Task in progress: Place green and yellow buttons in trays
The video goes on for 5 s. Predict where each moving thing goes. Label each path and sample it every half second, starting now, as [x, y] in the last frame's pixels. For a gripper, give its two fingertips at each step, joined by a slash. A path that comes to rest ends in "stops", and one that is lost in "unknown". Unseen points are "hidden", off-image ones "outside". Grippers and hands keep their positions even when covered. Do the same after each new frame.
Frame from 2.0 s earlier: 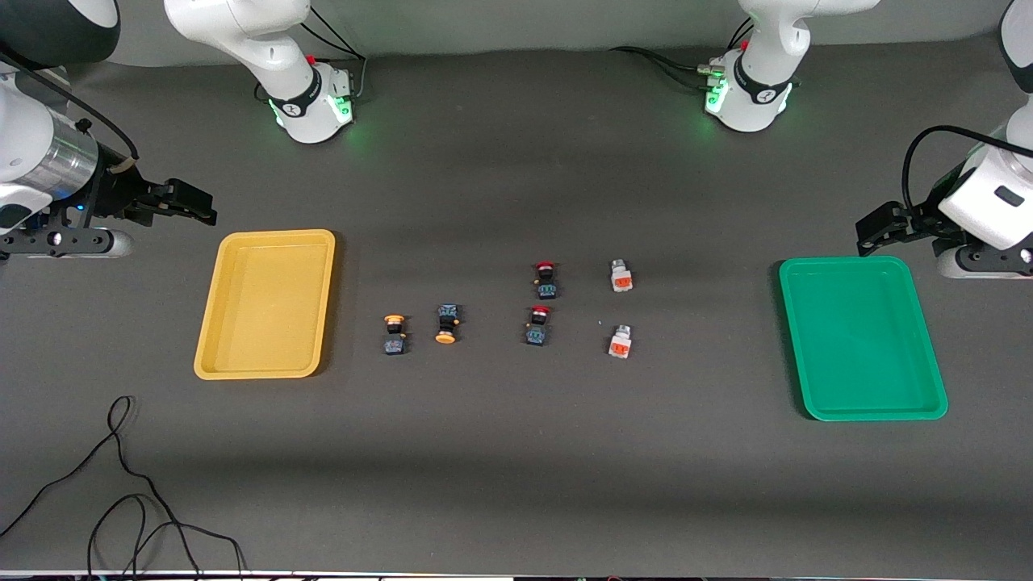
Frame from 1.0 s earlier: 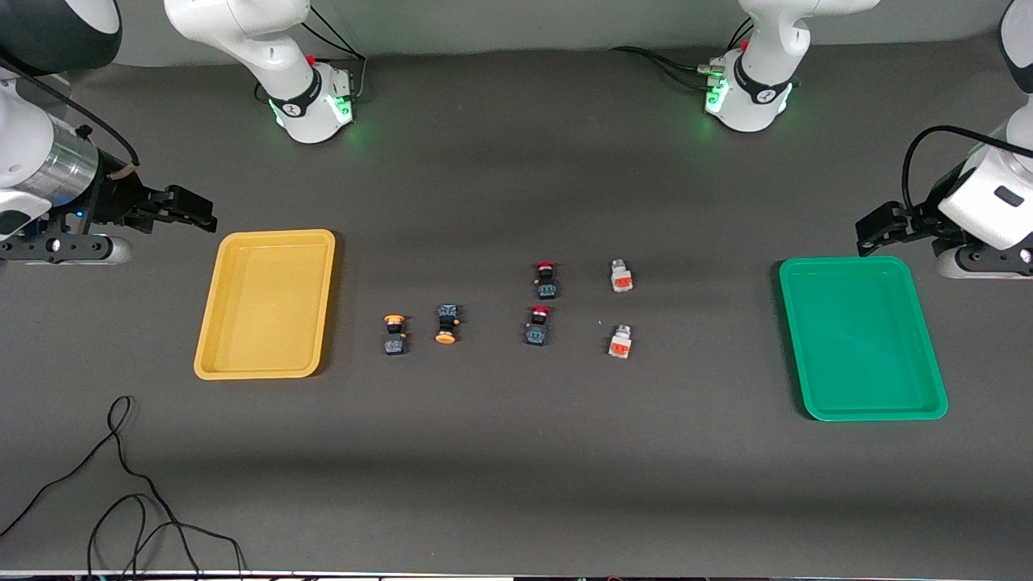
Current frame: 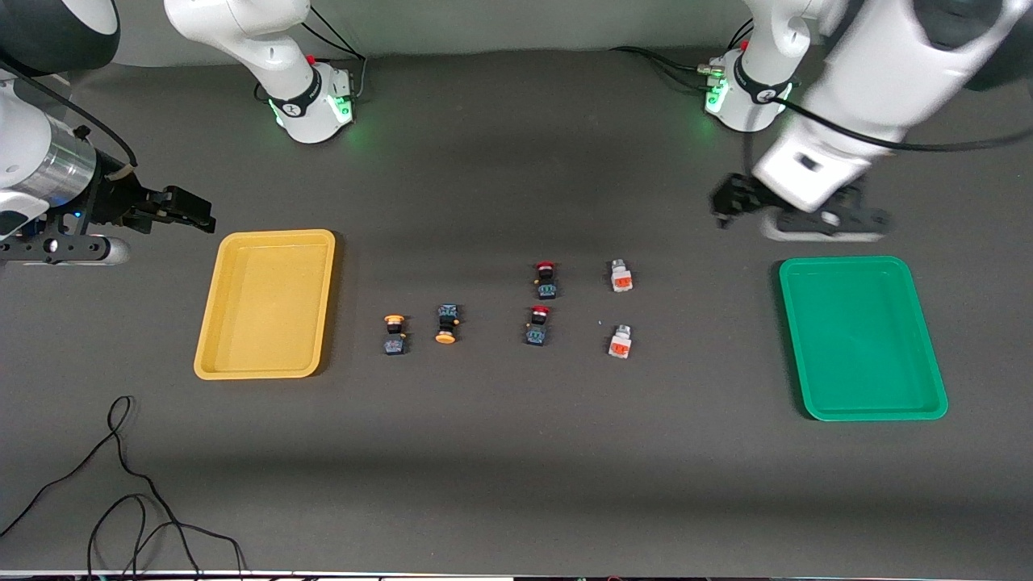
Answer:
white button with orange end: [621, 276] [621, 276] [621, 276] [621, 276] hidden hidden hidden hidden hidden [880, 268] [867, 285]
yellow-capped black button: [394, 334] [394, 334] [394, 334] [394, 334] [394, 334] [394, 334] [394, 334] [394, 334] [391, 334] [386, 333] [358, 324]
robot's left gripper: [723, 223]/[785, 223] [625, 187]/[684, 188] [612, 211]/[665, 211] [601, 252]/[646, 252] [598, 276]/[638, 277] [606, 285]/[646, 286] [605, 282]/[627, 282] [609, 286]/[628, 284] [665, 237]/[689, 232] [818, 273]/[843, 273] [881, 294]/[905, 293]
robot's right gripper: [153, 228]/[212, 227] [152, 228]/[210, 228] [152, 228]/[210, 228] [150, 228]/[209, 228] [196, 230]/[252, 229] [292, 265]/[344, 263] [342, 301]/[387, 299] [364, 328]/[405, 327] [370, 337]/[408, 336] [381, 341]/[399, 341] [338, 305]/[358, 307]

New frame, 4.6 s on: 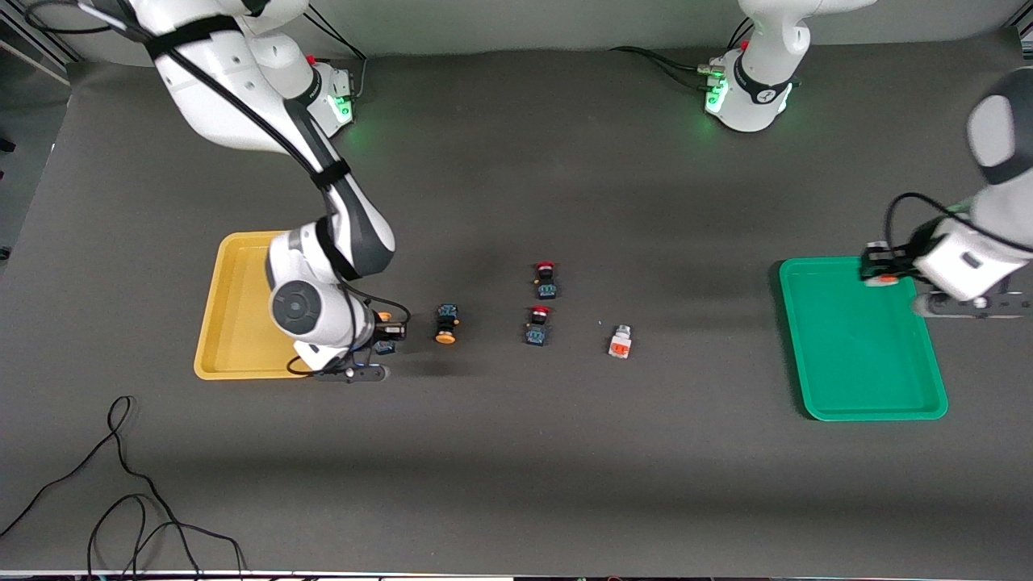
white button with orange end: [880, 268] [862, 290] [845, 313] [828, 334] stops
yellow-capped black button: [384, 332] [350, 321] [315, 311] [283, 300] [295, 305] stops
robot's left gripper: [859, 275]/[884, 275] [871, 311]/[894, 310] [827, 341]/[846, 339] [816, 345]/[853, 342] [888, 316]/[941, 310] [888, 287]/[951, 286] [706, 290]/[763, 289] [626, 293]/[677, 292] [609, 313]/[654, 313] [607, 333]/[650, 334] [603, 336]/[643, 338]
robot's right gripper: [377, 337]/[395, 337] [320, 293]/[340, 295] [287, 288]/[307, 290] [278, 302]/[296, 303] [288, 304]/[305, 306] [268, 302]/[309, 307] [309, 305]/[351, 313] [401, 308]/[444, 315] [420, 324]/[461, 330] [425, 327]/[464, 333] [441, 333]/[455, 335]

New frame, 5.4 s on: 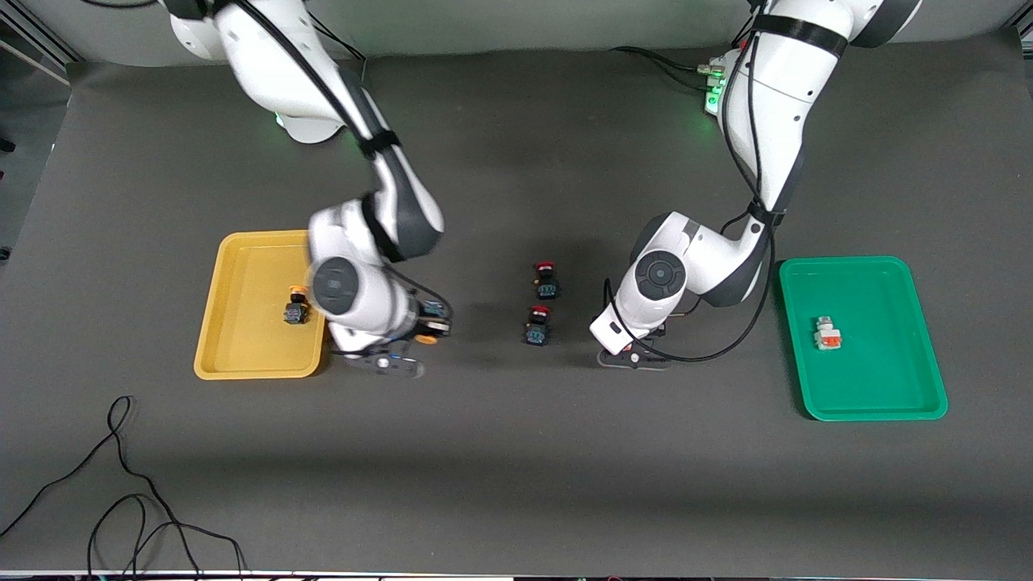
white button with orange end: hidden hidden hidden [877, 309] [931, 308] [883, 328] stops
yellow-capped black button: [429, 323] [307, 285] [212, 289] [170, 297] [209, 306] [235, 310] stops
robot's left gripper: [611, 337]/[629, 338] [622, 341]/[641, 341] [688, 299]/[712, 298] [883, 301]/[908, 302] [914, 306]/[935, 304] [872, 322]/[890, 320] [880, 325]/[918, 322] [951, 275]/[1014, 274] [920, 228]/[995, 236] [877, 235]/[953, 249] [883, 238]/[957, 245]
robot's right gripper: [419, 329]/[434, 331] [300, 296]/[317, 298] [206, 299]/[223, 296] [160, 306]/[175, 303] [209, 316]/[223, 312] [232, 319]/[244, 316] [226, 322]/[249, 315] [190, 326]/[226, 317] [103, 299]/[141, 288] [28, 243]/[74, 232] [84, 236]/[145, 231]

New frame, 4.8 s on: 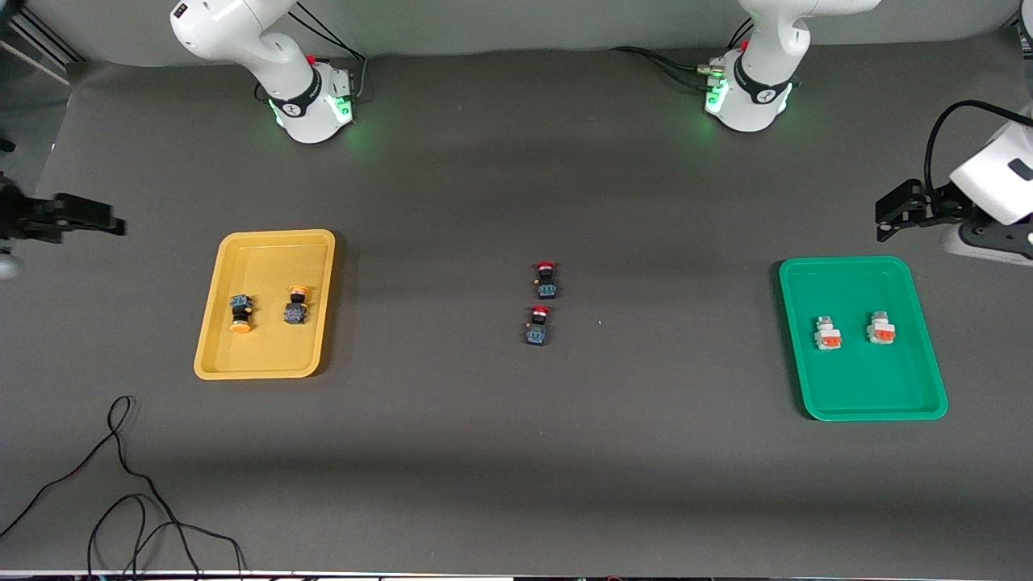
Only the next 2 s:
robot's right gripper: [66, 236]/[125, 229] [78, 235]/[139, 231] [84, 237]/[144, 234] [76, 226]/[139, 221] [94, 235]/[157, 228]

